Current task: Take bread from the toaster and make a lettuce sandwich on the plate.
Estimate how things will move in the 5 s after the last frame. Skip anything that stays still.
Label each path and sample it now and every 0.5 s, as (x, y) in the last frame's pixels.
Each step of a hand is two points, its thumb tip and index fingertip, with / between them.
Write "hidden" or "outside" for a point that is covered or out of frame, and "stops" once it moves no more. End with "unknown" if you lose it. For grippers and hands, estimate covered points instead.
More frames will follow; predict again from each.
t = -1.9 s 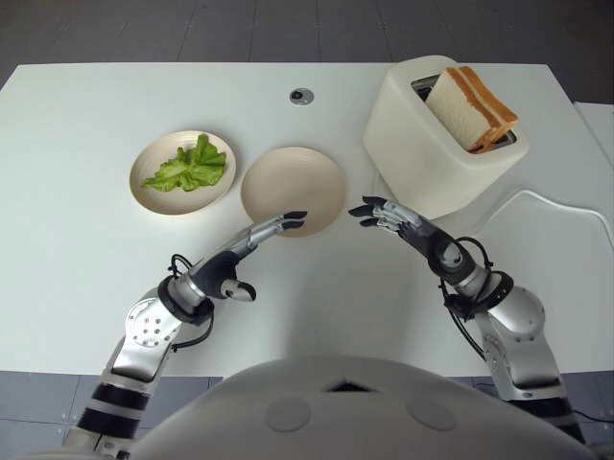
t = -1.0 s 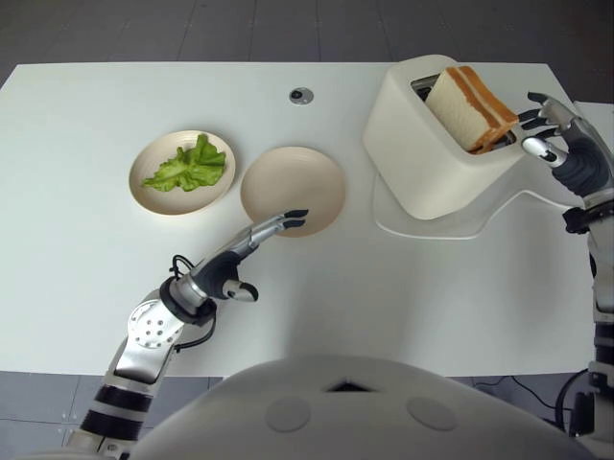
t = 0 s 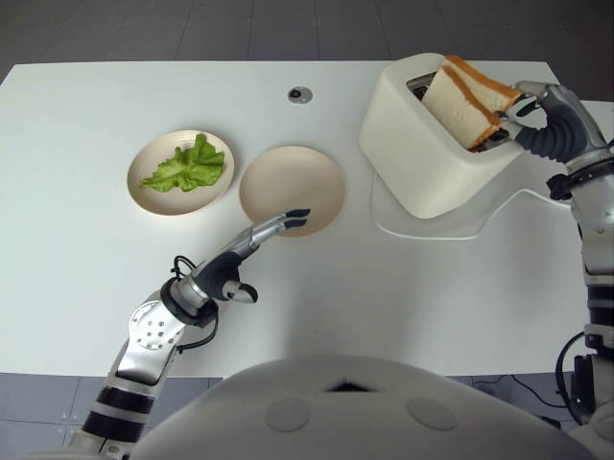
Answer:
slice of white bread: (476, 97) (495, 67) (508, 57) (523, 16) (355, 98) (273, 202) (276, 218) (285, 263) (289, 259) (261, 228) (256, 233)
green lettuce leaf: (187, 166) (187, 166) (187, 166) (187, 166) (187, 166) (187, 166) (186, 164) (185, 161) (180, 172) (192, 177) (201, 169)
beige plate: (292, 191) (292, 191) (292, 191) (292, 191) (289, 192) (279, 197) (274, 205) (260, 241) (264, 252) stops
cream plate: (180, 172) (180, 172) (180, 172) (180, 172) (180, 172) (179, 171) (176, 170) (173, 168) (165, 169) (179, 172) (182, 173)
left robot hand: (255, 299)/(310, 211) (255, 296)/(310, 208) (251, 289)/(305, 199) (219, 213)/(230, 136) (190, 185)/(153, 129) (194, 193)/(162, 145) (194, 193)/(166, 149) (179, 195)/(160, 167) (161, 194)/(159, 174) (167, 197)/(170, 176) (180, 188)/(183, 169)
right robot hand: (498, 116)/(512, 88) (528, 78)/(548, 46) (554, 49)/(563, 15) (588, 21)/(590, 0) (402, 86)/(400, 49) (304, 207)/(292, 187) (307, 216)/(290, 202) (318, 249)/(294, 241) (315, 246)/(297, 238) (317, 194)/(285, 193) (347, 180)/(293, 185)

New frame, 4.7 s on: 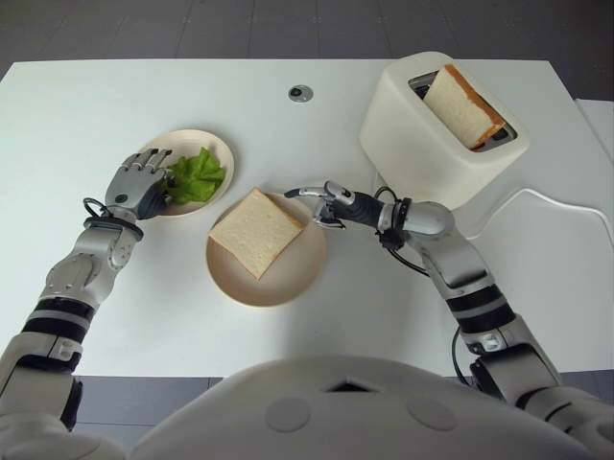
slice of white bread: (256, 233) (256, 233) (262, 247) (262, 251) (261, 253) (273, 243) stops
slice of white bread: (462, 108) (462, 108) (461, 108) (460, 109) (460, 109) (460, 109) (460, 109) (464, 102) (474, 55) (337, 185) (284, 234)
green lettuce leaf: (193, 177) (207, 163) (263, 211) (273, 236) (268, 236) (275, 225) stops
beige plate: (266, 249) (266, 249) (266, 249) (263, 253) (261, 254) (278, 244) stops
left robot hand: (168, 197)/(172, 177) (188, 182)/(190, 163) (239, 211)/(245, 195) (242, 246)/(250, 229) (239, 253)/(247, 230) (251, 272)/(258, 219) (247, 262)/(257, 208) (241, 241)/(246, 189) (215, 203)/(220, 144) (139, 200)/(187, 85) (166, 271)/(250, 137)
right robot hand: (326, 186)/(284, 195) (361, 176)/(298, 179) (384, 170)/(314, 170) (398, 167)/(323, 164) (425, 155)/(353, 135) (490, 117)/(431, 63) (469, 143)/(475, 90) (470, 122)/(490, 89) (501, 46)/(540, 27) (363, 167)/(380, 148) (304, 218)/(316, 200)

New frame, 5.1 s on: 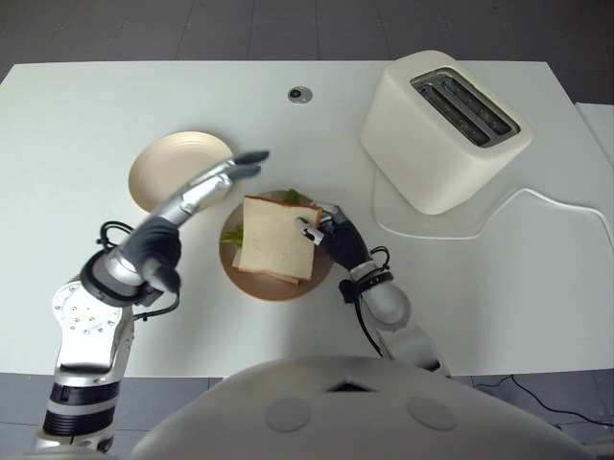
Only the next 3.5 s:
slice of white bread: (272, 243) (265, 245) (264, 246) (264, 242) (264, 241) (280, 199) (286, 186) (288, 183)
slice of white bread: (279, 238) (275, 236) (275, 237) (276, 234) (276, 234) (290, 194) (296, 181) (298, 178)
green lettuce leaf: (273, 225) (269, 226) (269, 226) (270, 222) (270, 221) (285, 182) (291, 170) (293, 168)
beige plate: (277, 245) (272, 248) (272, 248) (272, 244) (272, 243) (285, 200) (291, 187) (294, 184)
left robot hand: (177, 288)/(268, 153) (255, 345)/(300, 273) (258, 338)/(299, 270) (211, 343)/(236, 319) (215, 352)/(232, 342) (247, 263)/(255, 252) (223, 240)/(248, 190) (184, 239)/(233, 140)
right robot hand: (298, 222)/(311, 204) (294, 226)/(303, 207) (354, 191)/(359, 142) (351, 286)/(337, 264) (324, 339)/(309, 328) (325, 268)/(320, 254) (369, 244)/(354, 192) (421, 238)/(392, 140)

